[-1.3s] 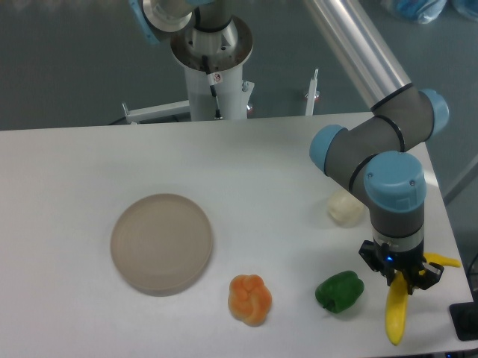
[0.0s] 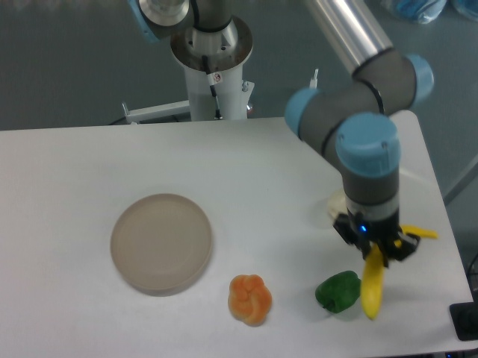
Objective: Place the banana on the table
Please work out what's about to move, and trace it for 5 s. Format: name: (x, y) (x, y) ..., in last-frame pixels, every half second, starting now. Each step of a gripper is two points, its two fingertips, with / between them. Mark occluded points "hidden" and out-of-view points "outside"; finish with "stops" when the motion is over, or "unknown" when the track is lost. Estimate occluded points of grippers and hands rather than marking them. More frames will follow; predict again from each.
yellow banana: (384, 263) (346, 207) (311, 207) (282, 209) (277, 212) stops
gripper: (385, 265)/(369, 260) (348, 204)/(332, 198) (296, 193)/(282, 187) (280, 209)/(266, 208) (275, 218)/(262, 217) (274, 214)/(261, 212) (275, 215)/(261, 212) (277, 216)/(261, 213) (287, 217)/(257, 211) (320, 226)/(279, 220) (368, 225)/(326, 211)

